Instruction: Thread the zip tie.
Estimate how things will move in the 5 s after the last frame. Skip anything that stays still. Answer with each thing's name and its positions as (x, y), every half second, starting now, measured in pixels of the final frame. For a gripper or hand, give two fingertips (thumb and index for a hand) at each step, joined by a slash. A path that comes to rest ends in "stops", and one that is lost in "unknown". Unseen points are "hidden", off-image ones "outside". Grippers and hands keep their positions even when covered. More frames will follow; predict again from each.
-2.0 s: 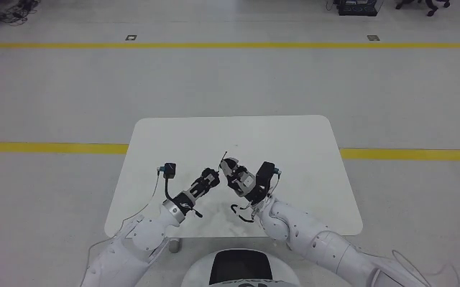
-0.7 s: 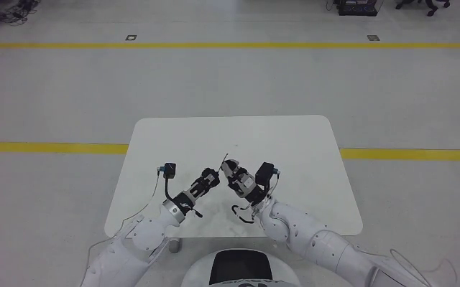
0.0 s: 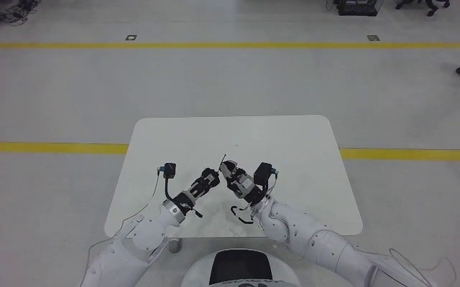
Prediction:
robot's right gripper: (221, 163)/(221, 163) (221, 162)/(221, 162) (220, 171)/(239, 152) (224, 171)/(242, 151) (241, 171)/(253, 153) (249, 175)/(256, 159) (248, 181)/(253, 165) (250, 177)/(254, 163) (268, 157)/(270, 149) (275, 153)/(272, 154) (275, 154)/(268, 159)

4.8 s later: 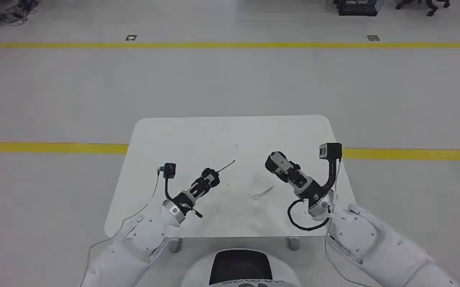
black zip tie: (226, 166) (226, 166) (226, 166) (226, 166) (226, 166) (226, 158) (225, 148) (225, 142) (222, 145) (225, 151) (231, 159)
robot's left gripper: (216, 172)/(216, 172) (216, 172)/(216, 172) (216, 172)/(216, 172) (216, 172)/(216, 172) (216, 172)/(216, 172) (215, 166)/(215, 166) (223, 163)/(223, 162) (222, 153)/(222, 153) (222, 156)/(222, 156) (222, 168)/(221, 168) (229, 171)/(229, 171)
robot's right gripper: (274, 154)/(270, 157) (279, 154)/(269, 161) (284, 156)/(270, 164) (288, 162)/(270, 169) (289, 167)/(270, 173) (310, 173)/(275, 181) (313, 182)/(276, 191) (303, 179)/(265, 196) (295, 177)/(259, 196) (282, 171)/(251, 192) (281, 170)/(250, 192)

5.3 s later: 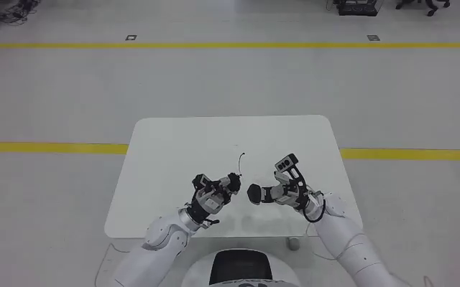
robot's right gripper: (278, 172)/(247, 193) (276, 169)/(245, 190) (281, 171)/(247, 190) (270, 170)/(246, 184) (260, 168)/(243, 179) (255, 169)/(241, 177) (251, 170)/(241, 177) (249, 171)/(242, 176) (247, 171)/(242, 175) (245, 169)/(241, 172) (243, 171)/(241, 172)

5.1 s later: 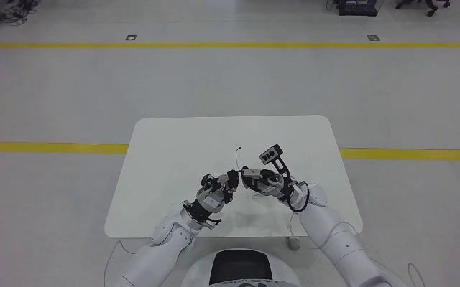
black zip tie: (237, 159) (238, 160) (239, 161) (241, 163) (241, 164) (241, 165) (241, 166) stops

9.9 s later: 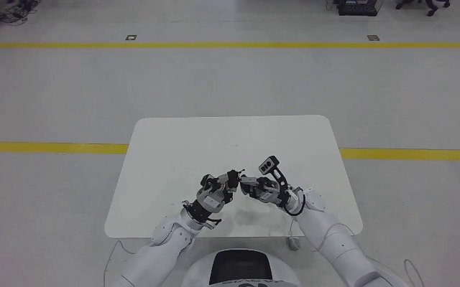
black zip tie: (241, 172) (241, 172) (240, 173) (240, 173) (240, 174) (240, 174) (240, 174) (246, 173) (252, 173) (255, 171) (255, 167)
robot's right gripper: (240, 179)/(239, 179) (239, 179)/(239, 179) (239, 179)/(239, 180) (239, 179)/(239, 180) (239, 179)/(239, 180) (239, 180)/(239, 180) (239, 180)/(239, 180) (240, 180)/(240, 180) (258, 168)/(245, 181) (271, 160)/(245, 183) (281, 159)/(253, 178)

